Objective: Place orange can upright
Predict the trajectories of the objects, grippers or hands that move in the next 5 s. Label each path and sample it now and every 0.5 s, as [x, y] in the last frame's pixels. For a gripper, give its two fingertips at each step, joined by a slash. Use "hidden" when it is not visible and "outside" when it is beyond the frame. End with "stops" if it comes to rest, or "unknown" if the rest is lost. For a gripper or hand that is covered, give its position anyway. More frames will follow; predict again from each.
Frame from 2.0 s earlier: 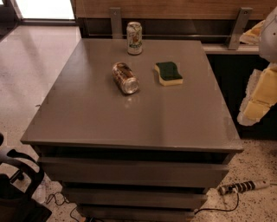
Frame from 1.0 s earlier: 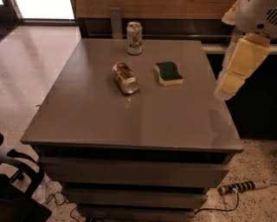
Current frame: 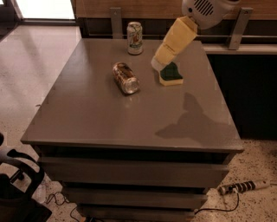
robot gripper: [156, 66]/[184, 11] [147, 61]/[176, 15] [138, 56]/[168, 20] [127, 52]/[159, 22] [114, 49]/[149, 20] [103, 48]/[143, 21] [98, 54]/[144, 31] [99, 59]/[147, 39] [102, 68]/[150, 47] [103, 76]/[151, 53] [98, 82]/[146, 59]

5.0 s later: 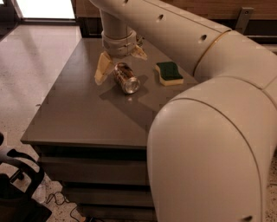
orange can: [126, 78] [126, 78] [126, 78] [125, 78] [125, 78] [125, 79] [125, 79] [125, 79] [133, 77] [145, 72] [157, 65]
robot gripper: [98, 82]/[146, 59] [91, 86]/[137, 63] [96, 87]/[137, 68] [105, 87]/[138, 72] [112, 85]/[133, 74] [113, 85]/[132, 74] [113, 85]/[132, 74] [113, 85]/[132, 74] [120, 81]/[140, 70] [130, 74]/[151, 62] [140, 66]/[157, 55]

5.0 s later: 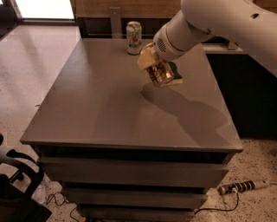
orange can: [157, 65] [156, 55] [151, 48] [143, 43] [132, 39] [126, 40] [121, 43] [120, 50] [122, 55] [123, 61] [124, 67]
robot gripper: [140, 66]/[157, 55] [138, 55]/[154, 46] [134, 49]/[149, 38] [124, 46]/[139, 33] [114, 42]/[129, 28] [109, 42]/[123, 28] [105, 45]/[119, 32] [105, 49]/[118, 37] [107, 55]/[120, 42] [109, 60]/[121, 49] [111, 65]/[122, 54]

